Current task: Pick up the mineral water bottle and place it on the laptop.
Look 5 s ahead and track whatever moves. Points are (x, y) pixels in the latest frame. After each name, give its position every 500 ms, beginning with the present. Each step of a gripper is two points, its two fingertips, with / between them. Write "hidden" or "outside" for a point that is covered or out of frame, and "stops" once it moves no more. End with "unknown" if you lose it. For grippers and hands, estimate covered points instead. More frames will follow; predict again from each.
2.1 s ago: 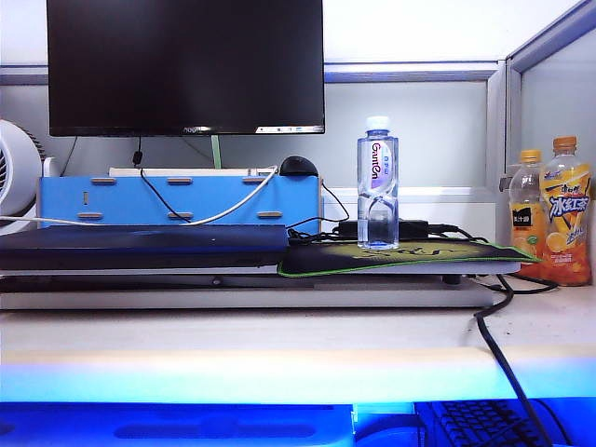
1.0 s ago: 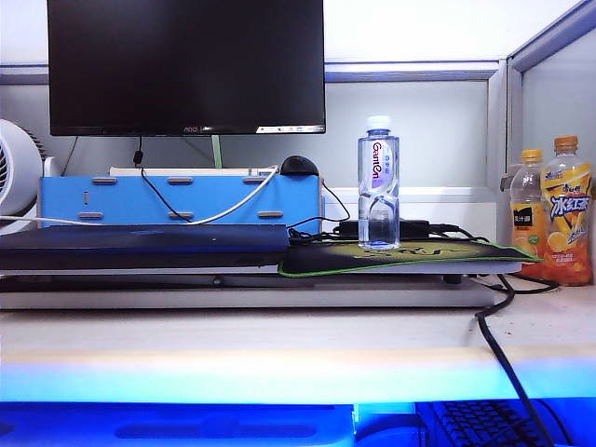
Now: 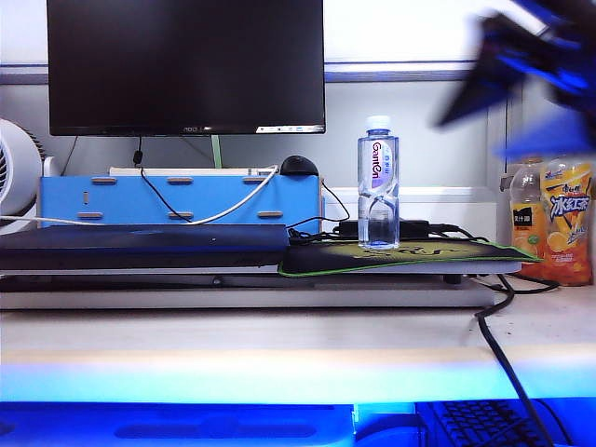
clear mineral water bottle with white cap: (378, 184) (378, 184) (378, 184) (378, 184) (378, 184) (378, 184) (375, 184) (361, 184) (351, 184) (341, 184) (340, 184)
robot's right gripper: (445, 124)/(509, 154) (371, 96)/(434, 115) (392, 116)/(457, 124) (388, 82)/(450, 99) (357, 138)/(414, 154) (339, 155)/(393, 169) (353, 163)/(407, 172) (334, 171)/(383, 182) (325, 176)/(375, 188) (309, 166)/(357, 183) (329, 166)/(379, 171)

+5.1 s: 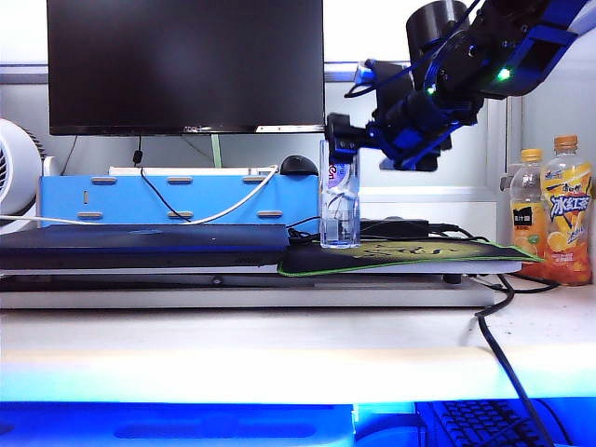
clear mineral water bottle with white cap: (340, 184) (338, 184) (334, 184) (328, 179) (320, 162) (289, 135) (252, 130) (228, 145) (221, 153) (220, 161) (222, 162)
robot's right gripper: (330, 161)/(380, 167) (310, 157)/(356, 167) (302, 171)/(348, 180) (316, 172)/(335, 176) (306, 142)/(324, 147) (260, 115)/(279, 122) (233, 109)/(253, 116) (208, 137)/(228, 144) (207, 136)/(228, 143) (204, 147)/(225, 153) (204, 146)/(236, 156)

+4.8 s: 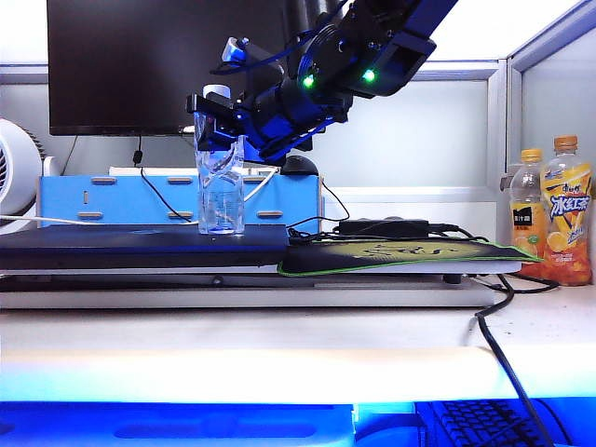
clear mineral water bottle with white cap: (220, 161) (226, 163) (232, 163) (228, 163) stops
robot's right gripper: (202, 146)/(227, 154) (197, 146)/(251, 161) (210, 155)/(264, 166) (197, 91)/(249, 113) (175, 78)/(227, 103) (206, 84)/(253, 106) outside/(271, 16) (362, 92)/(398, 95) (436, 77)/(437, 77) outside outside

